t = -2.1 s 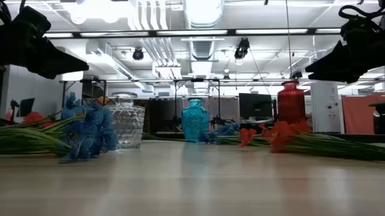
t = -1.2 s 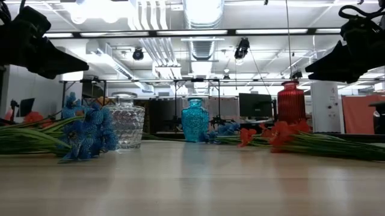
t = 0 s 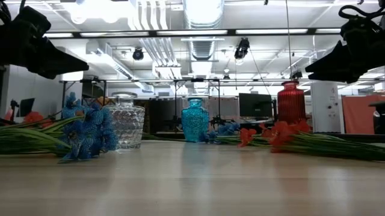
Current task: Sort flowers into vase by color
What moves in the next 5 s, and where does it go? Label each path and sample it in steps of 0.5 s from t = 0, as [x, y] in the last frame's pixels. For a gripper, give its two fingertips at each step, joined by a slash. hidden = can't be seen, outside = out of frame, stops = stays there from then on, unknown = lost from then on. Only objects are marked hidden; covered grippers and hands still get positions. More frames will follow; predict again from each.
robot's left gripper: [87, 67]/[86, 66] [87, 67]/[86, 66] [87, 67]/[86, 66] [89, 48]/[89, 42] [89, 25]/[87, 19] [96, 3]/outside [103, 11]/[102, 6] outside outside outside outside
robot's right gripper: [307, 75]/[309, 80] [307, 75]/[309, 80] [307, 75]/[309, 79] [301, 58]/[307, 73] [300, 57]/[307, 71] [300, 53]/[305, 68] [306, 24]/[304, 52] [365, 25]/[370, 54] outside outside [368, 117]/[384, 122]

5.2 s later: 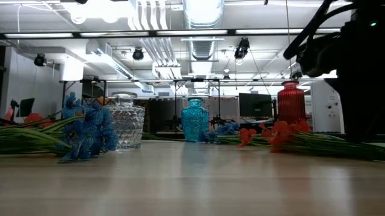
red flower bunch: [313, 142] [312, 142] [300, 114] [281, 69] [262, 23] [222, 11] [203, 19] [201, 36] [200, 48] [198, 59] [200, 67]
robot's left gripper: outside outside outside outside outside [121, 11]/[121, 8] stops
robot's right gripper: [357, 137]/[372, 135] [342, 158]/[352, 155] [348, 150]/[350, 150] [360, 129]/[360, 130] [274, 27]/[274, 28] [203, 1]/[203, 2] [203, 22]/[203, 22] [200, 38]/[200, 38] [198, 52]/[198, 52] [197, 60]/[200, 61] [196, 72]/[203, 75]

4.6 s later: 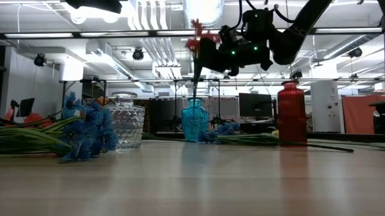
red flower bunch: [198, 61] [200, 68] [207, 66] [209, 66] stops
large blue flower bunch: [63, 134] [63, 134] [63, 134] [63, 134] [63, 134] [61, 132] [59, 129] [72, 27] [75, 13] [135, 18] [134, 27]
robot's left gripper: [120, 12]/[121, 10] [120, 13]/[121, 11] [113, 17]/[113, 13] [55, 48]/[54, 42] [10, 108]/[2, 106] [2, 140]/outside outside [42, 46]/[42, 46] outside outside [130, 14]/[130, 14]
robot's right gripper: [197, 62]/[201, 64] [197, 73]/[204, 76] [212, 67]/[220, 71] [224, 58]/[232, 64] [227, 49]/[233, 57] [227, 46]/[233, 53] [228, 41]/[233, 50] [231, 34]/[235, 45] [238, 23]/[239, 36] [242, 16]/[242, 32] [239, 13]/[240, 29]

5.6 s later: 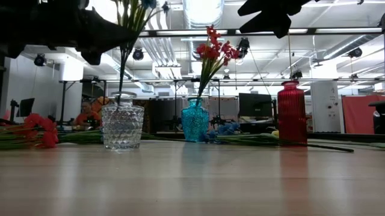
large blue flower bunch: [132, 37] [133, 41] [134, 44] [136, 49] [143, 52] stops
yellow tulip: [257, 138] [257, 138] [257, 138] [257, 138] [257, 138] [257, 138] [257, 138] [257, 138] [268, 138] [279, 136] [283, 108]
red ribbed glass vase: [292, 115] [292, 115] [292, 115] [292, 115] [292, 115] [292, 115] [292, 115] [292, 115] [296, 114] [302, 114] [307, 113]
small blue flower bunch: [256, 137] [256, 137] [256, 137] [256, 137] [256, 137] [256, 137] [256, 137] [256, 137] [260, 138] [265, 138] [268, 137]
robot's left gripper: [135, 36]/[135, 36] [136, 48]/[136, 47] [135, 51]/[135, 47] [129, 58]/[129, 51] [121, 55]/[120, 47] [117, 32]/[115, 20] [115, 5]/outside outside outside stops
robot's right gripper: [239, 14]/[240, 30] [239, 14]/[240, 30] [239, 15]/[241, 30] [239, 15]/[241, 30] [242, 19]/[243, 34] [255, 64]/[249, 66] [255, 115]/[247, 108] [241, 133]/[232, 123] [235, 137]/[232, 132] [233, 135]/[233, 135] [228, 90]/[228, 90]

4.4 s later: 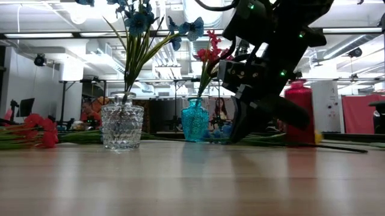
yellow tulip: [277, 138] [284, 117] [277, 71] [256, 26] hidden hidden hidden hidden hidden hidden hidden
red ribbed glass vase: [300, 114] [307, 113] stops
robot's right gripper: [234, 137]/[233, 137] [229, 104]/[229, 104] [235, 26]/[235, 26] outside outside outside outside outside outside outside outside

